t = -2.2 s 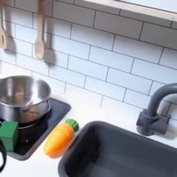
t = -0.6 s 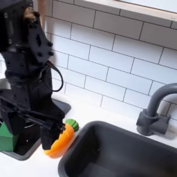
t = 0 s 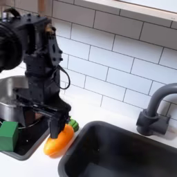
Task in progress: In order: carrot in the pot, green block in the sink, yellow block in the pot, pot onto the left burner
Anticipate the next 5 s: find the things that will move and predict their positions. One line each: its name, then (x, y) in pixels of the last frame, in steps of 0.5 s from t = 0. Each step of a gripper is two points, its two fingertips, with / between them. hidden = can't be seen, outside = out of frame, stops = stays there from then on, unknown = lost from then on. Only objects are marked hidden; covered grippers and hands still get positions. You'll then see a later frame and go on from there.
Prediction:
orange toy carrot: (61, 137) (61, 137) (61, 137) (61, 137) (62, 139) (62, 141) (64, 123) (46, 108) (29, 94) (11, 81) (12, 81)
gripper: (33, 124)/(56, 133) (48, 113)/(70, 122) (50, 114)/(71, 123) (60, 119)/(80, 129) (58, 131)/(78, 140) (60, 137)/(75, 145) (62, 122)/(77, 129) (58, 101)/(74, 108) (34, 86)/(50, 92) (11, 80)/(27, 84) (12, 76)/(27, 79)

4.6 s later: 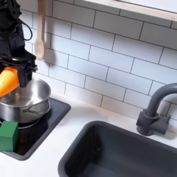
orange toy carrot: (9, 79) (13, 82) (19, 91) (23, 98) stops
gripper: (10, 79)/(26, 82) (13, 77)/(28, 80) (14, 84)/(32, 87) (20, 84)/(39, 89) (19, 86)/(41, 91) (18, 106)/(42, 112) (4, 128)/(30, 134) outside/(12, 141) outside/(14, 140) outside/(21, 136) outside/(22, 146)

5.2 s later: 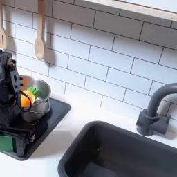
green block: (8, 136) (8, 136) (11, 136) (33, 125) (65, 127) (97, 128) (103, 145) (101, 159) (100, 163) (99, 165) (97, 170)
gripper: outside/(22, 149) (0, 144)/(20, 149) (6, 143)/(18, 146) (30, 128)/(42, 132) (67, 120)/(79, 125) (94, 126)/(105, 132) (99, 147)/(110, 154) (95, 163)/(105, 170) (96, 164)/(106, 172) (96, 161)/(106, 170) (93, 157)/(112, 172)

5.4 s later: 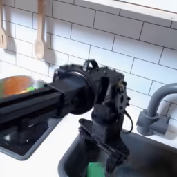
gripper: (92, 149)/(112, 164) (79, 127)/(102, 138) (50, 121)/(74, 129) (19, 111)/(45, 117) outside/(11, 114) outside outside outside outside outside outside

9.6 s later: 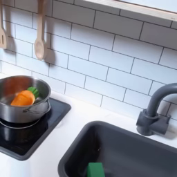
orange toy carrot: (24, 98) (24, 98) (24, 98) (26, 99) (26, 99) (27, 99) (27, 99) (27, 99) (27, 99) (28, 99) (33, 99)
yellow block: hidden hidden hidden hidden hidden hidden hidden (18, 62) (18, 79) (13, 93) (14, 102)
gripper: outside outside outside outside outside outside outside/(12, 57) (14, 63)/(32, 63) (11, 80)/(29, 80) (3, 80)/(27, 80) (4, 80)/(29, 79)

